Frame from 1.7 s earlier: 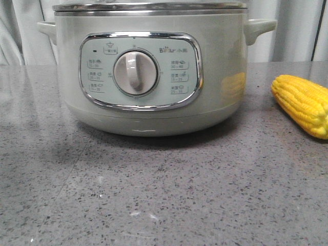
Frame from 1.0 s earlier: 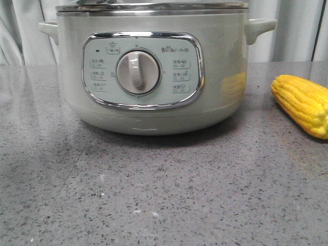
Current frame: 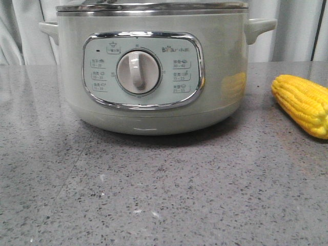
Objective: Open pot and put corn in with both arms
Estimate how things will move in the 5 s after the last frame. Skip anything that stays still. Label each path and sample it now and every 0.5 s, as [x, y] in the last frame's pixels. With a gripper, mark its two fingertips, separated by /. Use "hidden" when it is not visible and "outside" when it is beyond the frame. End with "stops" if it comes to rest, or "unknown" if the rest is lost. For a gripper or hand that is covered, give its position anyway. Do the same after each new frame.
glass pot lid: [153, 5] [153, 5] [153, 1] hidden hidden [5, 7] [10, 59] [15, 99] [20, 114] [22, 116] [22, 117]
left gripper: outside outside outside outside outside outside outside outside [2, 78]/[0, 71] [4, 86]/[0, 78] [5, 89]/[0, 81]

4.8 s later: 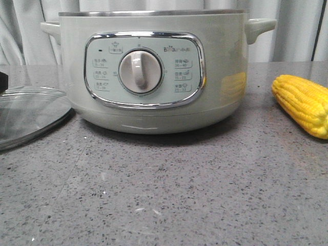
yellow corn cob: [305, 106] [305, 106] [305, 106] [304, 106] [302, 103] [313, 90] [320, 36] hidden [169, 4] hidden hidden
right gripper: outside outside outside [300, 92]/[325, 89] [292, 98]/[318, 94] [315, 90]/[325, 85] outside outside outside [183, 3]/[189, 0] [183, 3]/[188, 0]

